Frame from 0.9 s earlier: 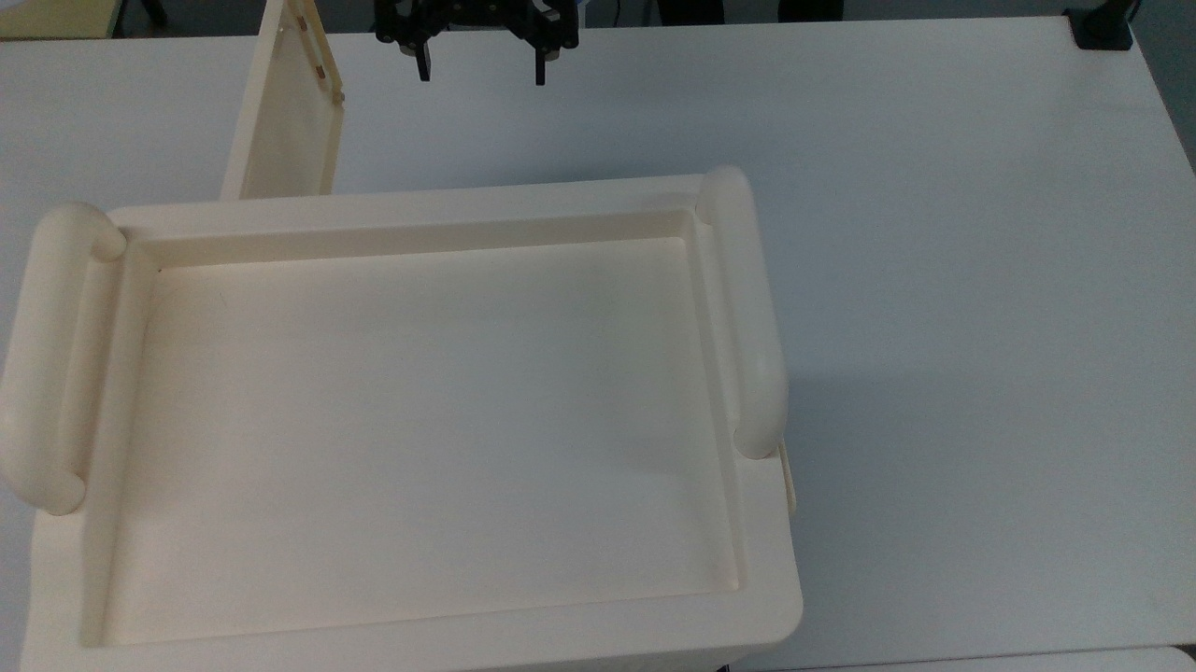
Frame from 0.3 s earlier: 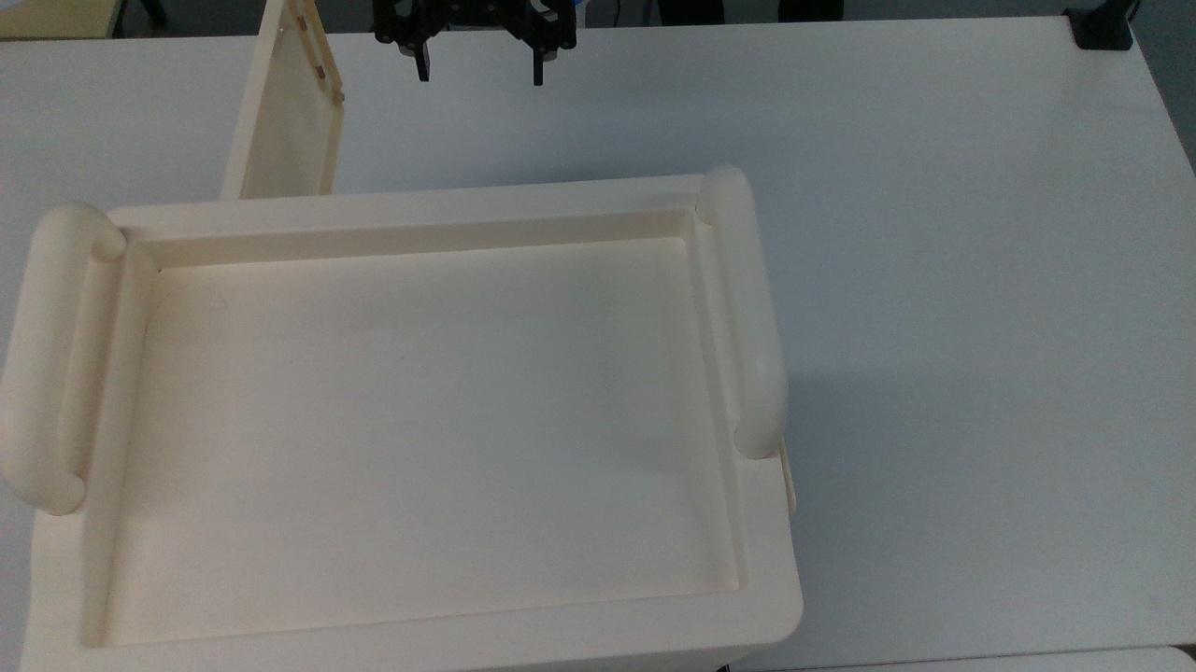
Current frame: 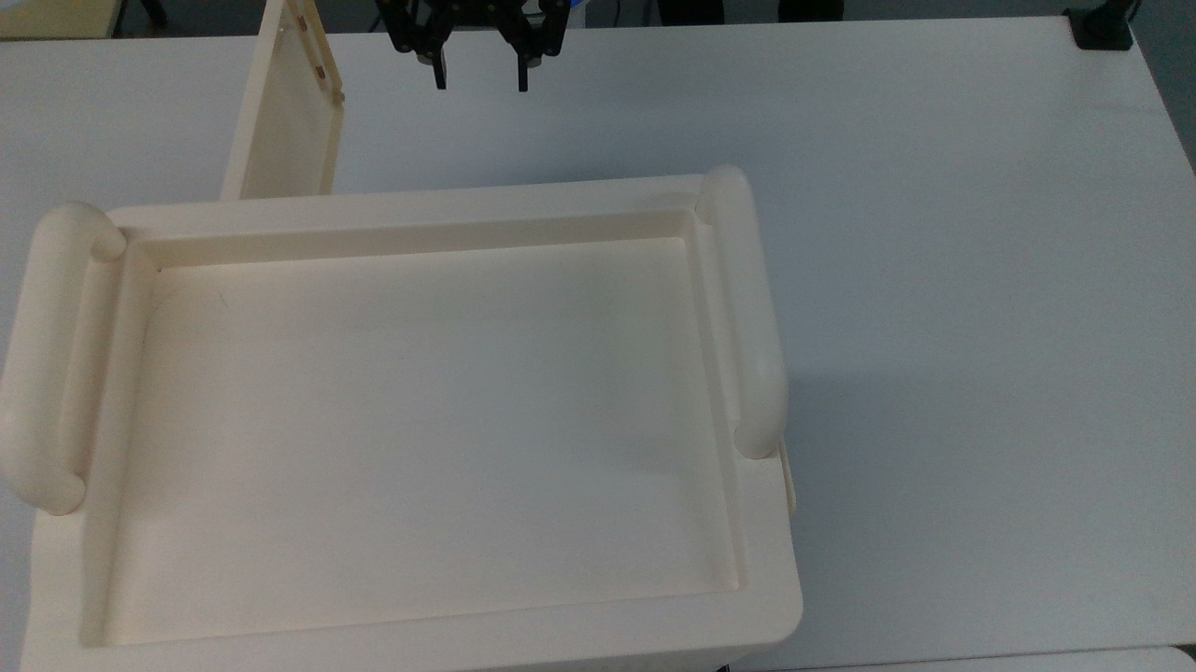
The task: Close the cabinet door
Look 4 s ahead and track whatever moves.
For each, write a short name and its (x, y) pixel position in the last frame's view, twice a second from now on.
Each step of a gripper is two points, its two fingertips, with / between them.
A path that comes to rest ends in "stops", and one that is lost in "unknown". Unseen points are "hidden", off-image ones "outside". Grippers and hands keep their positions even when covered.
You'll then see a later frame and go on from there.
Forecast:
cream cabinet door: (290, 131) (290, 131) (290, 131) (290, 131) (290, 131) (370, 163) hidden hidden hidden
gripper: (447, 96)/(525, 97) (489, 100)/(490, 100) (458, 0)/(459, 1) outside outside (313, 52)/(314, 52) (425, 62)/(426, 62) (489, 98)/(491, 98) (510, 135)/(521, 134)

